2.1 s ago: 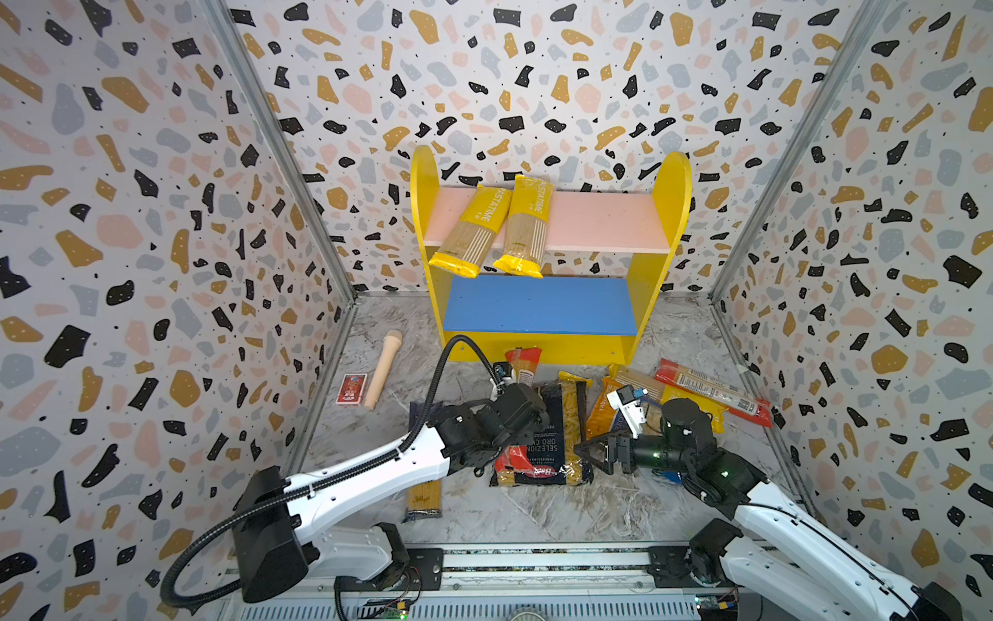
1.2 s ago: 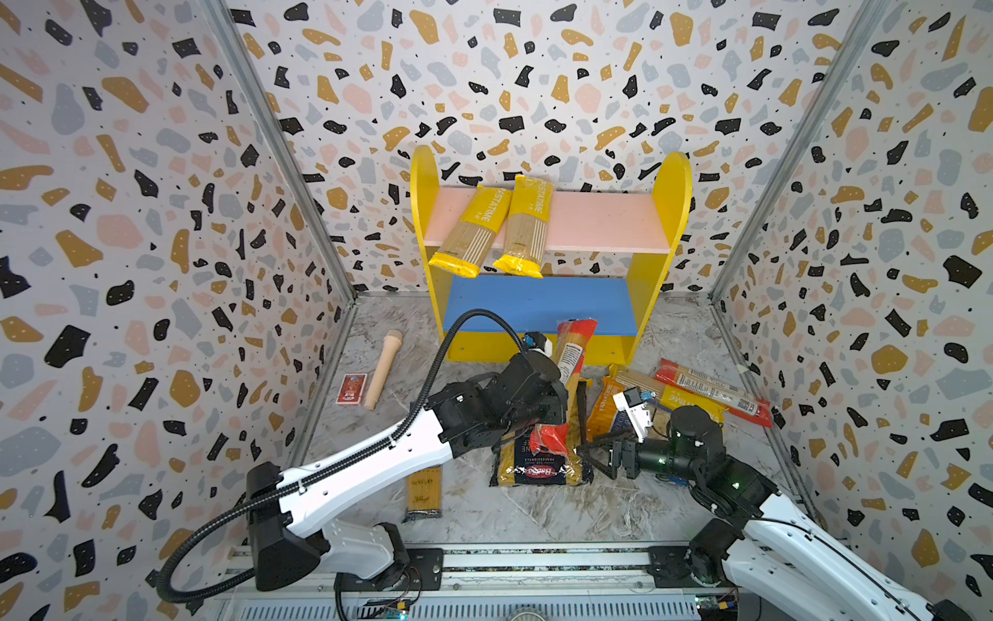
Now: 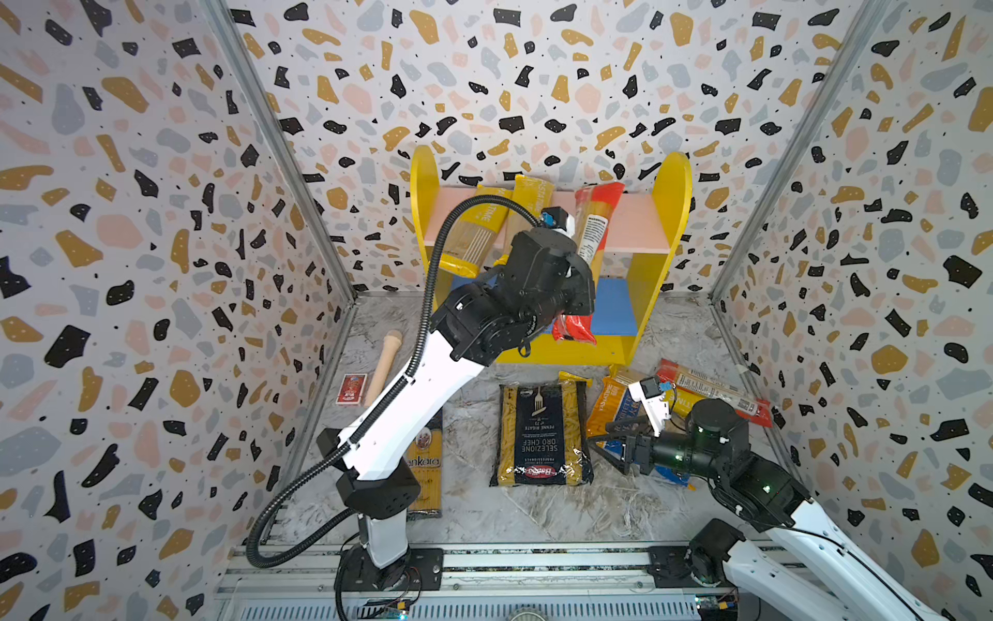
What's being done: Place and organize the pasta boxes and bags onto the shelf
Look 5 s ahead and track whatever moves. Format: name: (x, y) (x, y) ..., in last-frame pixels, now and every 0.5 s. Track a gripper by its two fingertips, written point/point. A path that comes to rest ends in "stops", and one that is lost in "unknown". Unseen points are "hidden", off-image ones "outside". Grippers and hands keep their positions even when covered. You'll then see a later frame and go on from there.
red spaghetti bag: (586, 261) (580, 236) (560, 227) (572, 237) (583, 247) stops
robot's left gripper: (584, 277)/(595, 277) (577, 250)/(587, 249) (564, 235)/(574, 232) (572, 190)/(584, 185) (572, 200)/(583, 196) (517, 246)/(540, 241) (481, 313)/(505, 310) (470, 317)/(506, 316) (461, 322)/(502, 323) stops
robot's right gripper: (589, 440)/(605, 428) (589, 424)/(607, 414) (573, 390)/(592, 382) (568, 351)/(587, 344) (581, 315)/(599, 311) (594, 237)/(622, 233) (567, 238)/(603, 238) (582, 235)/(622, 236) (581, 241)/(619, 245) (570, 238)/(605, 243) (563, 228)/(595, 233)

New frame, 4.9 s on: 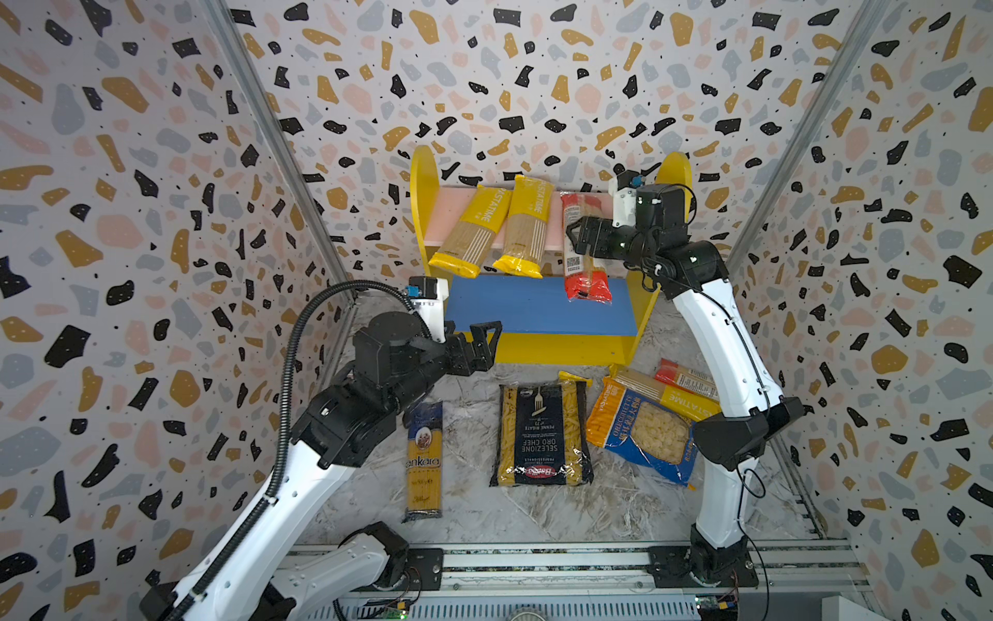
red spaghetti bag: (585, 247) (579, 245) (579, 245) (579, 245) (579, 245) (579, 245) (573, 241) (571, 234) stops
robot's left gripper: (457, 324)/(499, 325) (458, 324)/(500, 325) (459, 324)/(501, 325) (453, 339)/(495, 340) (447, 355)/(489, 355) (446, 354)/(488, 354) (445, 353)/(487, 353) (443, 352)/(487, 352) (444, 351)/(488, 353) (437, 352)/(483, 352) (400, 432)/(445, 423)
robot's right gripper: (566, 230)/(598, 235) (558, 225)/(590, 230) (593, 215)/(630, 219) (611, 299)/(641, 304) (599, 302)/(616, 309) (592, 295)/(601, 300) (577, 285)/(581, 287) (576, 265)/(581, 267) (573, 259)/(577, 261) (582, 263)/(596, 265) (558, 382)/(583, 371)

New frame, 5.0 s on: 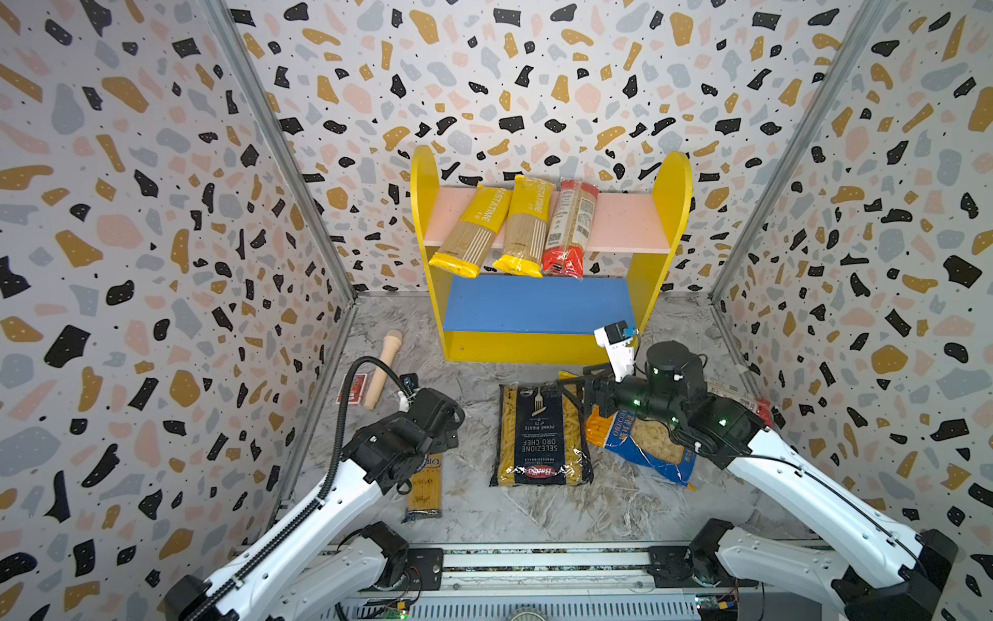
blue and yellow Ankara spaghetti bag: (424, 460) (424, 460) (424, 460) (430, 456) (445, 446) (475, 428) (487, 421) stops
robot's left gripper: (400, 432)/(445, 423) (401, 474)/(442, 459) (406, 497)/(444, 476) (423, 484)/(435, 479) (445, 466)/(456, 464) (479, 430)/(490, 430) (482, 429)/(492, 429) (485, 424)/(495, 425) (490, 421)/(496, 421) stops
robot's right gripper: (558, 382)/(583, 371) (584, 402)/(607, 386) (575, 413)/(598, 398) (574, 413)/(596, 397) (578, 401)/(597, 393) (567, 403)/(580, 399) (539, 414)/(550, 420) (509, 401)/(518, 412) (503, 411)/(519, 424) (496, 406)/(509, 422) (490, 401)/(503, 419)

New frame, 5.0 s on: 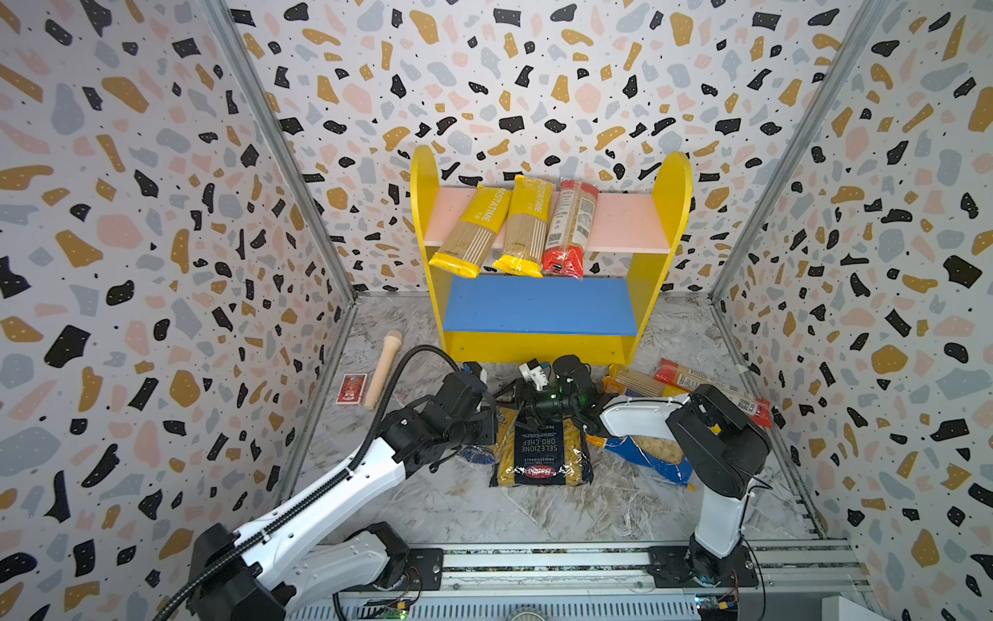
blue and yellow Ankara spaghetti bag: (490, 418) (504, 432) (517, 422) (565, 415) (618, 331) (622, 265) (635, 245) (636, 238) stops
robot's left gripper: (494, 421)/(497, 421) (499, 416)/(504, 416) (485, 408)/(493, 408) (456, 397)/(498, 399) (474, 396)/(515, 399) (508, 376)/(546, 381) (569, 332)/(606, 338) (597, 316)/(630, 323) (610, 308)/(638, 311) (615, 305)/(634, 306) (619, 307)/(636, 308)
robot's right gripper: (490, 401)/(503, 419) (493, 410)/(498, 415) (507, 398)/(511, 402) (553, 384)/(557, 386) (608, 302)/(612, 304) (616, 236)/(620, 239) (632, 213)/(635, 218) (634, 208)/(636, 212) (632, 207)/(633, 211) (633, 207)/(633, 211) (621, 211)/(623, 215)

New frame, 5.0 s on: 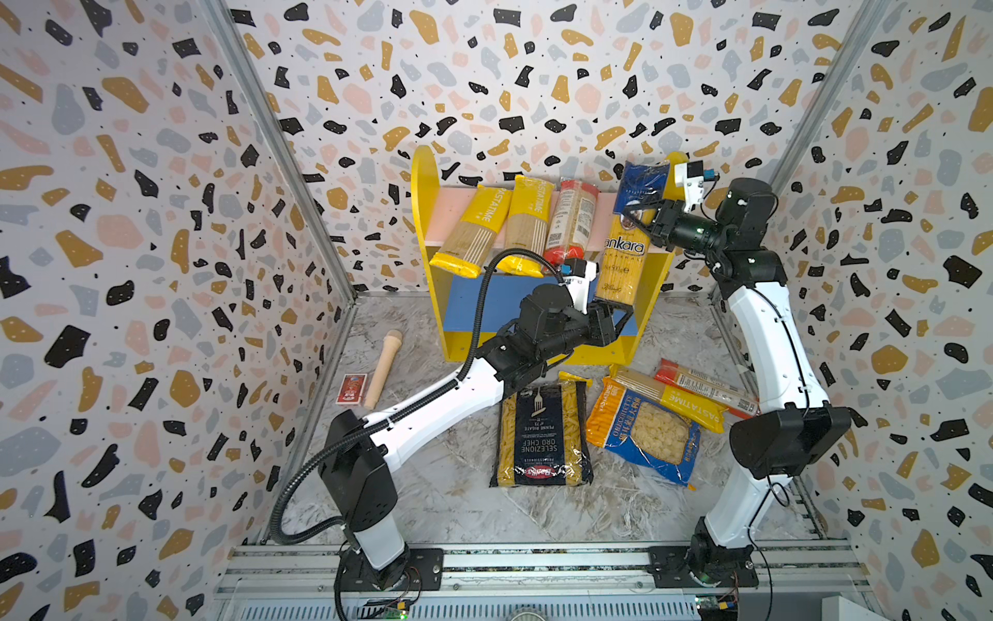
blue and yellow Ankara spaghetti bag: (628, 236) (630, 231) (631, 227) (617, 218) stops
robot's left gripper: (617, 308)/(634, 309) (628, 304)/(646, 306) (635, 274)/(653, 277) (621, 255)/(637, 256) (626, 259)/(641, 259) (538, 299)/(575, 306) (466, 413)/(504, 409) (464, 425)/(502, 421) (471, 443)/(507, 439) (481, 449)/(510, 445) (497, 452)/(522, 450)
robot's right gripper: (622, 210)/(624, 215) (620, 211)/(624, 217) (623, 209)/(630, 220) (620, 216)/(627, 226) (634, 218)/(644, 227) (655, 264)/(676, 268) (584, 394)/(608, 393) (580, 424)/(604, 424) (577, 446)/(601, 449) (562, 445)/(583, 449) (550, 443)/(570, 446)

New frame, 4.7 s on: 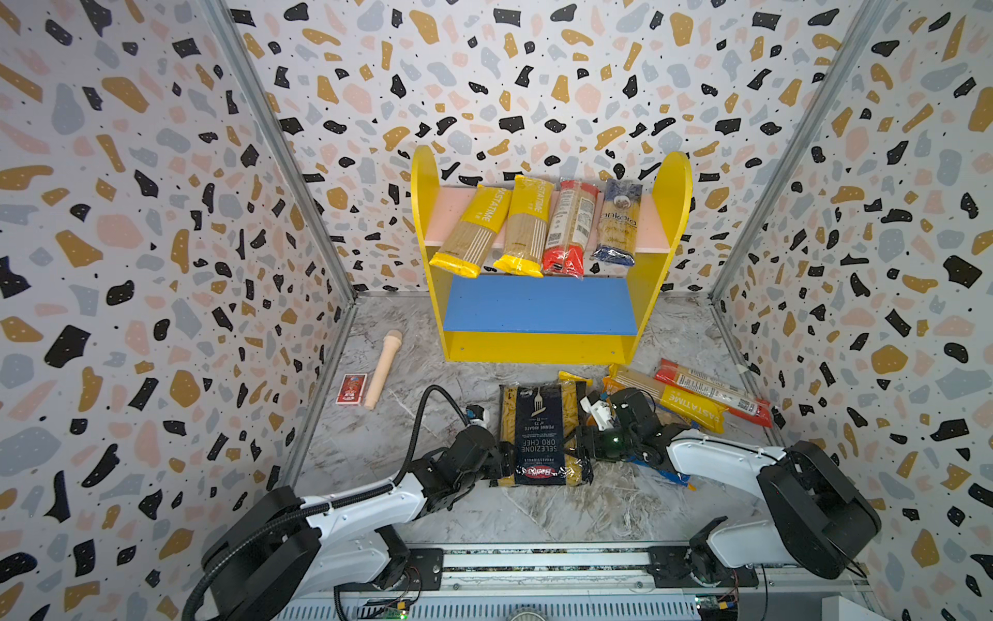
black penne bag: (540, 435) (536, 432) (532, 430) (533, 430) (538, 430) (543, 433) (544, 421) (540, 398) (537, 376) (534, 363) (533, 358)
robot's left gripper: (489, 452)/(516, 450) (501, 451)/(525, 449) (506, 446)/(527, 446) (499, 440)/(522, 441) (455, 421)/(492, 418) (441, 426)/(480, 418) (441, 426)/(479, 418) (445, 431)/(481, 420) (443, 430)/(479, 419) (416, 420)/(452, 405) (416, 420)/(453, 406)
robot's right gripper: (558, 447)/(578, 451) (543, 439)/(562, 441) (533, 440)/(551, 444) (543, 436)/(547, 437) (547, 430)/(549, 432) (553, 428)/(555, 429) (557, 410)/(559, 411) (545, 369)/(547, 370) (543, 367)/(545, 368) (543, 357)/(545, 357) (543, 354)/(544, 355)

